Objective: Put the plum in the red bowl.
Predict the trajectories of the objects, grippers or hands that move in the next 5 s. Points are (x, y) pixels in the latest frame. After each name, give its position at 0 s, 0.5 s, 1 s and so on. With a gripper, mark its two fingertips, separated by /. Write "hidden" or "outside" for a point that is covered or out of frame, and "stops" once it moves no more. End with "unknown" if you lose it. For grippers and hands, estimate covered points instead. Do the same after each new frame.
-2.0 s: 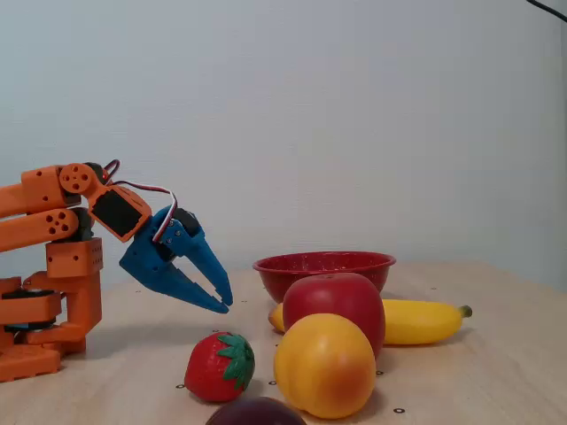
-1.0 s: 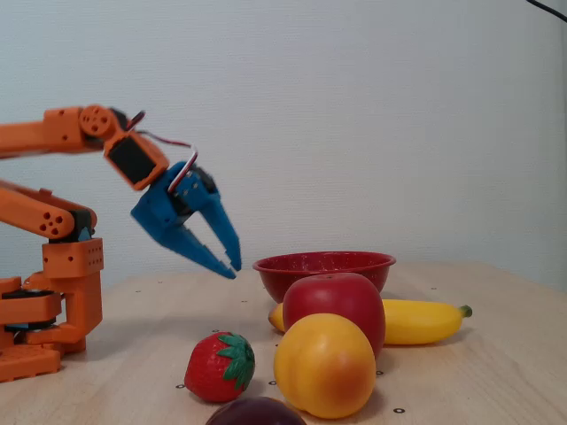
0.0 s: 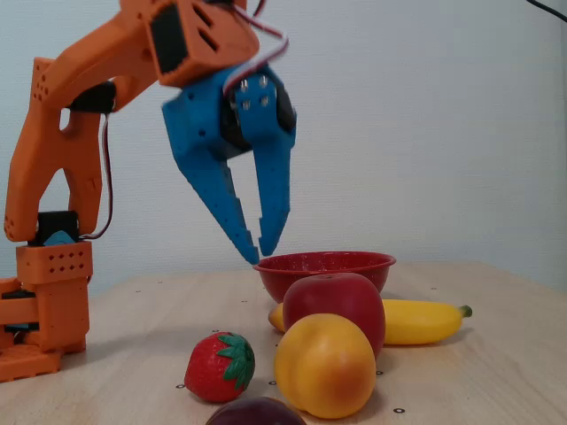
dark purple plum: (256, 418) (256, 418) (256, 418) (256, 418) (256, 418) (256, 418) (256, 418) (271, 356) (289, 278) (307, 200) (351, 93)
blue two-finger gripper: (255, 262)/(267, 254) (152, 341)/(293, 306) (151, 376)/(317, 351) (149, 411)/(341, 395) (153, 423)/(355, 422) (161, 423)/(363, 423) (172, 423)/(357, 423) (201, 374)/(363, 363) (234, 311)/(373, 285) (266, 248)/(383, 208) (337, 136)/(405, 81)

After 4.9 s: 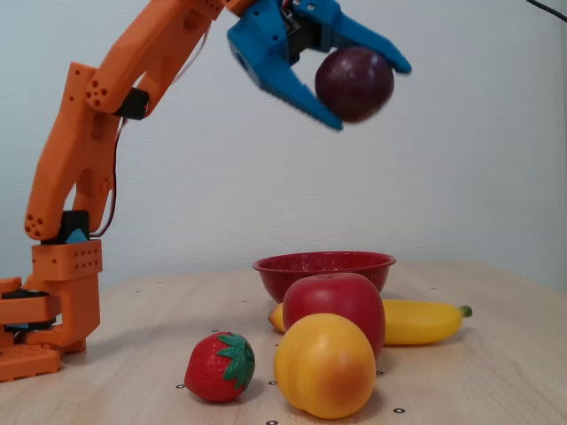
dark purple plum: (354, 84) (332, 152) (311, 217) (306, 249) (302, 279) stops
blue two-finger gripper: (340, 128)/(409, 71) (316, 185)/(374, 147) (294, 239)/(342, 220) (286, 259)/(344, 247) (280, 272)/(344, 267) (306, 185)/(326, 179) (281, 151)/(287, 144) (223, 213)/(231, 205) (209, 294)/(216, 286) (219, 319)/(223, 311) (222, 319)/(226, 311)

